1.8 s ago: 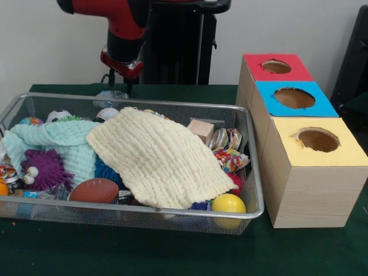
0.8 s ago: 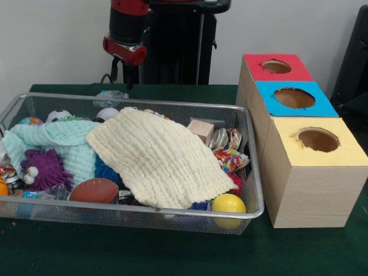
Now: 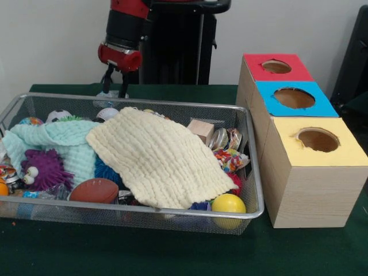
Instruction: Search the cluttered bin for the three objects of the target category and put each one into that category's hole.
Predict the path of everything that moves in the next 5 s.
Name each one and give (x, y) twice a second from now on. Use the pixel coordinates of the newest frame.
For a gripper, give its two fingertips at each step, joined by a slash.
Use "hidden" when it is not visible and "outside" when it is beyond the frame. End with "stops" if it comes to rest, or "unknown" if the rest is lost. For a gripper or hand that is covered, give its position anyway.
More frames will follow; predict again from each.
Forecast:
gripper: (118, 99)/(106, 93) (108, 90)/(98, 82) (104, 79)/(96, 70) (107, 81)/(98, 72) (107, 84)/(98, 75) (107, 90)/(98, 83) (107, 92)/(99, 85) (107, 92)/(98, 85) (106, 93)/(97, 86) (108, 96)/(99, 89) (112, 96)/(102, 89)

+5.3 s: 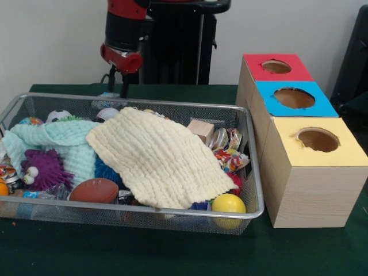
gripper: (117, 97)/(108, 90) (127, 103)/(117, 96) (130, 106)/(121, 98) (131, 101)/(122, 92) (130, 95)/(121, 87) (127, 94)/(119, 85) (119, 87)/(111, 78) (116, 86)/(108, 77) (107, 97)/(99, 89) (101, 97)/(92, 89) (102, 99)/(94, 91)

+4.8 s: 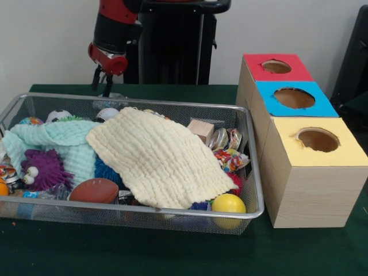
crushed clear plastic bottle: (110, 101) (110, 102) (112, 103) (112, 103) (113, 100) (113, 99) (114, 99) (114, 99) (117, 97) (118, 102) (118, 103)
gripper: (101, 97)/(92, 90) (106, 102)/(99, 94) (113, 107)/(106, 99) (113, 106)/(105, 99) (114, 105)/(106, 97) (114, 106)/(106, 97) (108, 104)/(106, 101) (108, 104)/(106, 101) (107, 96)/(105, 93) (104, 81)/(104, 81) (103, 81)/(103, 81)

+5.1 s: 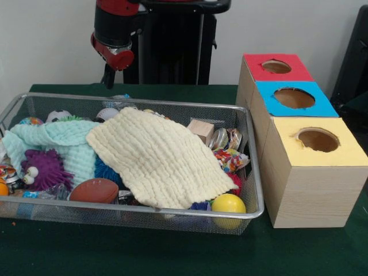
gripper: (104, 83)/(104, 83) (114, 102)/(114, 102) (126, 109)/(115, 101) (126, 109)/(115, 101) (131, 112)/(120, 104) (130, 112)/(119, 104) (123, 107)/(120, 105) (122, 106)/(122, 106) (124, 106)/(124, 106) (127, 93)/(127, 93) (134, 98)/(125, 90)

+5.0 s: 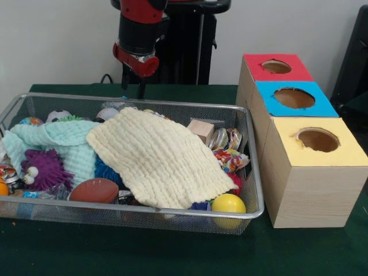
gripper: (134, 98)/(125, 90) (143, 101)/(131, 93) (139, 100)/(126, 93) (140, 98)/(126, 92) (142, 92)/(127, 86) (137, 84)/(122, 77) (126, 81)/(111, 74) (118, 85)/(104, 77) (116, 91)/(102, 83) (118, 97)/(105, 90) (118, 98)/(105, 92)

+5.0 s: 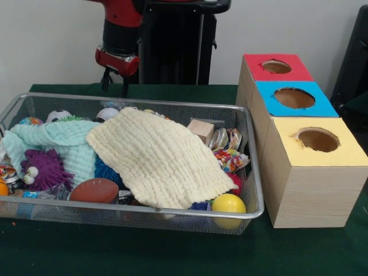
crushed clear plastic bottle: (117, 106) (118, 108) (122, 108) (130, 110) (134, 111) (138, 112) (143, 112) (146, 113) stops
gripper: (118, 97)/(105, 92) (119, 100)/(106, 95) (123, 102)/(109, 98) (129, 104)/(114, 100) (137, 108)/(122, 106) (142, 111)/(126, 109) (149, 111)/(133, 111) (154, 113)/(138, 113) (154, 114)/(138, 114) (147, 113)/(147, 113) (147, 112)/(147, 112)

